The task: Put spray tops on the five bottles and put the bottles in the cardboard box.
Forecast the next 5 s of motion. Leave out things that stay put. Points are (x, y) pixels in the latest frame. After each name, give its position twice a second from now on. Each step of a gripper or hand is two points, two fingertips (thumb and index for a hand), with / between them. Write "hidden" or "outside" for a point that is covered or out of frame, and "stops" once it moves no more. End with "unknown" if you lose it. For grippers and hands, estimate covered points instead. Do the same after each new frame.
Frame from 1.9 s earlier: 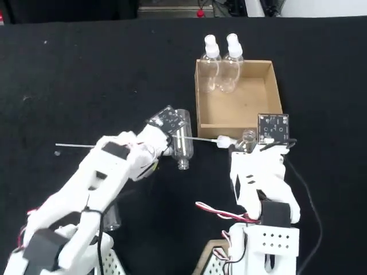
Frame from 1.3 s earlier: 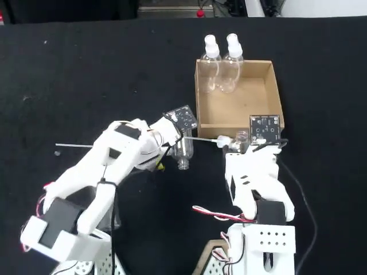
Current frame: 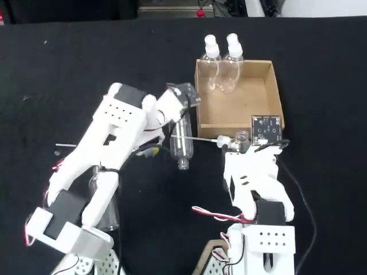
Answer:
white spray top with tube: hidden hidden (157, 61) (174, 66) (190, 73) (201, 81) (204, 86) (203, 100) (202, 113) (201, 124) (201, 124)
clear plastic bottle: (238, 157) (226, 154) (220, 149) (210, 151) (201, 152) stops
left gripper: (155, 139)/(158, 150) (150, 93)/(163, 101) (149, 51)/(173, 59) (166, 56)/(190, 64) (183, 62)/(206, 70) (194, 70)/(217, 80) (199, 73)/(221, 84) (202, 79)/(225, 89) (206, 85)/(228, 95) (209, 89)/(231, 99) (148, 92)/(173, 97)
right gripper: (226, 147)/(251, 148) (212, 143)/(239, 142) (205, 139)/(234, 135) (195, 142)/(223, 137) (188, 146)/(214, 139) stops

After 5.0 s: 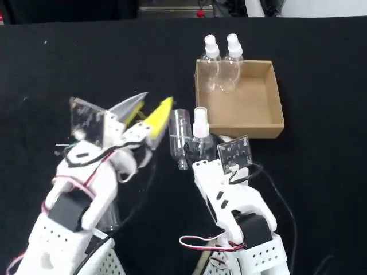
white spray top with tube: (201, 124) (227, 107) (274, 97) (270, 60) (268, 46) (270, 45) (270, 46) (268, 49) (266, 50) (264, 46) (264, 46)
clear plastic bottle: (202, 152) (225, 133) (260, 101) (259, 84) (260, 76) (261, 74) (260, 74) (259, 76) (258, 76) (256, 73) (256, 72)
left gripper: (148, 92)/(173, 97) (96, 119)/(115, 113) stops
right gripper: (188, 146)/(216, 138) (207, 120)/(238, 115) (245, 88)/(280, 91) (247, 68)/(277, 72) (249, 60)/(277, 64) (250, 59)/(276, 63) (250, 60)/(275, 64) (249, 62)/(274, 66) (248, 63)/(273, 67) (246, 60)/(271, 64) (246, 60)/(271, 63)
human hand: outside outside outside outside outside (321, 273)/(323, 261) (314, 269)/(316, 258) (302, 263)/(305, 253) (293, 258)/(296, 248) (296, 259)/(293, 246) (307, 265)/(295, 242)

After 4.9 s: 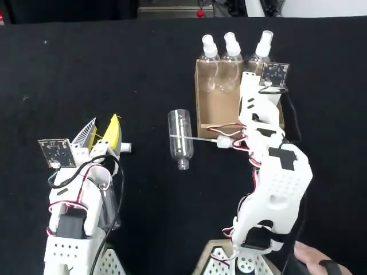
white spray top with tube: (264, 46) (263, 42) (263, 42) (263, 45) (264, 47) (270, 49) (272, 39) (270, 44) (274, 42) (294, 35) (314, 29)
clear plastic bottle: (256, 73) (256, 69) (256, 69) (256, 72) (257, 74) (262, 76) (265, 67) (264, 71) (267, 70) (284, 67) (302, 64)
right gripper: (246, 60)/(271, 64) (245, 57)/(270, 61) (245, 57)/(270, 61) (245, 59)/(270, 63) (246, 62)/(271, 66) (249, 68)/(276, 72) (251, 66)/(277, 70) (251, 69)/(277, 72) (254, 68)/(281, 72) (270, 63)/(299, 69) (287, 59)/(318, 67)
human hand: (308, 266)/(296, 243) (303, 260)/(292, 238) (301, 267)/(291, 248) (288, 265)/(288, 254) (288, 267)/(288, 257) (294, 273)/(292, 261) (304, 274)/(302, 273) outside outside outside outside

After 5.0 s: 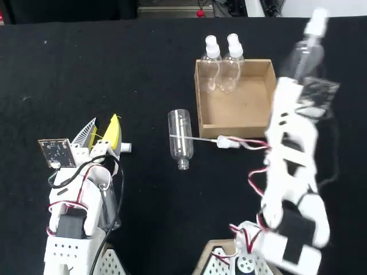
white spray top with tube: (314, 29) hidden hidden (365, 117) hidden (364, 120) (365, 123) (365, 121) (357, 110) (354, 104) (351, 98)
clear plastic bottle: (302, 64) (357, 110) (356, 124) (355, 124) (355, 129) (354, 128) (354, 132) (350, 134) (337, 138) (335, 134) (332, 130)
right gripper: (287, 59)/(318, 67) (343, 103)/(366, 121) (341, 116)/(364, 136) (341, 117)/(363, 137) (344, 120)/(364, 139) (347, 116)/(366, 135) (347, 119)/(366, 139) (343, 121)/(365, 141) (325, 125)/(356, 144) (322, 122)/(354, 139) (319, 119)/(352, 134)

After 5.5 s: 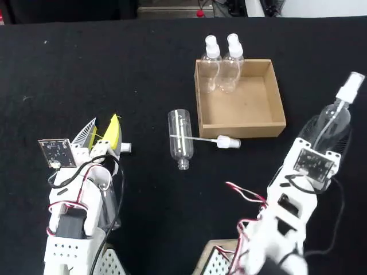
white spray top with tube: (348, 92) (320, 94) (314, 100) (328, 123) (324, 140) (317, 145) (312, 150) (304, 158) (305, 159) (307, 159) (309, 158)
clear plastic bottle: (330, 127) (309, 127) (304, 133) (313, 153) (309, 166) (304, 170) (300, 174) (295, 180) (296, 181) (298, 182) (300, 182)
right gripper: (316, 116)/(350, 129) (293, 121)/(327, 129) (286, 129)/(321, 136) (296, 147)/(327, 159) (293, 162)/(320, 174) (289, 166)/(316, 178) (287, 170)/(312, 181) (284, 175)/(309, 187) (284, 177)/(308, 189) (286, 179)/(310, 191) (288, 181)/(311, 193)

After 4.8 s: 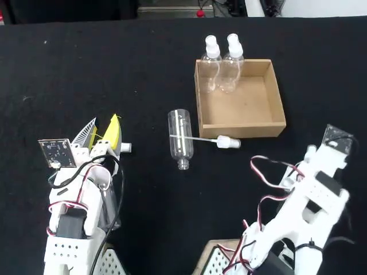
white spray top with tube: (309, 158) (309, 159) (309, 159) (310, 160) (310, 160) (311, 157) (318, 143) (325, 139) (332, 131) (342, 121) (356, 110)
clear plastic bottle: (299, 182) (300, 182) (301, 183) (302, 184) (302, 184) (304, 182) (316, 173) (325, 170) (337, 163) (344, 157) (350, 151)
right gripper: (287, 180)/(311, 192) (289, 182)/(312, 194) (290, 183)/(313, 195) (292, 184)/(314, 197) (292, 185)/(314, 197) (293, 184)/(316, 196) (302, 178)/(326, 190) (312, 176)/(335, 188) (323, 165)/(347, 180) (330, 155)/(355, 172) (334, 147)/(359, 166)

